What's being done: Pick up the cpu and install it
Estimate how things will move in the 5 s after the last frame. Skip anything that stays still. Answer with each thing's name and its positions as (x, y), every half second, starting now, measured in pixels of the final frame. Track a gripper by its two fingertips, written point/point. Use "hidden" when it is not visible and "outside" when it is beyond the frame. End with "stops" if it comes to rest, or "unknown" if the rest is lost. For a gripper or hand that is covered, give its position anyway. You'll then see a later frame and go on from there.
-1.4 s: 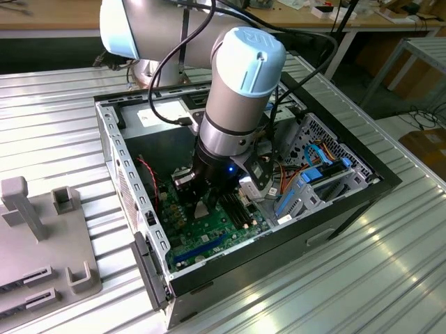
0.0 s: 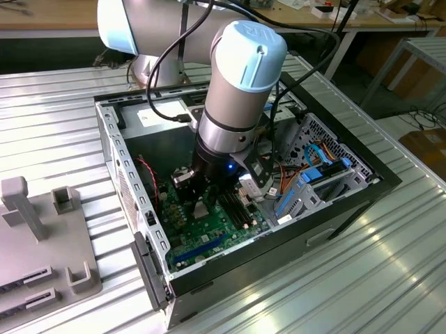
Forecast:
gripper: (211, 202)/(191, 208) (207, 204)/(195, 207) (202, 205)/(201, 205) (201, 205)/(201, 205) (201, 205)/(201, 205) (201, 205)/(201, 205) (203, 204)/(203, 204) (216, 200)/(215, 200) stops

